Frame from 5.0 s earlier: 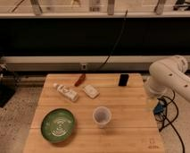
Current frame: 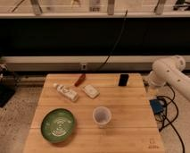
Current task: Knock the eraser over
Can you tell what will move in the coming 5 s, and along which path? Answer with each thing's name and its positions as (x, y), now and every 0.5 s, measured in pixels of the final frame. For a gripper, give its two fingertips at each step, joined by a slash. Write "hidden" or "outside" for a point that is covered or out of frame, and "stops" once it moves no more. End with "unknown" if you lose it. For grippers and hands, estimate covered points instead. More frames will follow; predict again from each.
robot's right gripper: (148, 98)/(145, 83) (147, 96)/(145, 84) (147, 94)/(145, 83) (143, 87)/(143, 86) (138, 85)/(138, 84) (133, 85)/(133, 83) (131, 85)/(130, 83) (128, 85)/(128, 83) (126, 85)/(126, 83) (124, 85)/(124, 84) (123, 85)/(122, 84)

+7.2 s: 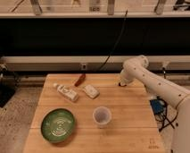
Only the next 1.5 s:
black rectangular eraser: (124, 80) (123, 79) (121, 77) (121, 77)
robot's right gripper: (120, 86)/(120, 85) (121, 83)/(120, 82) (122, 81)/(122, 80) (124, 81)/(124, 80)

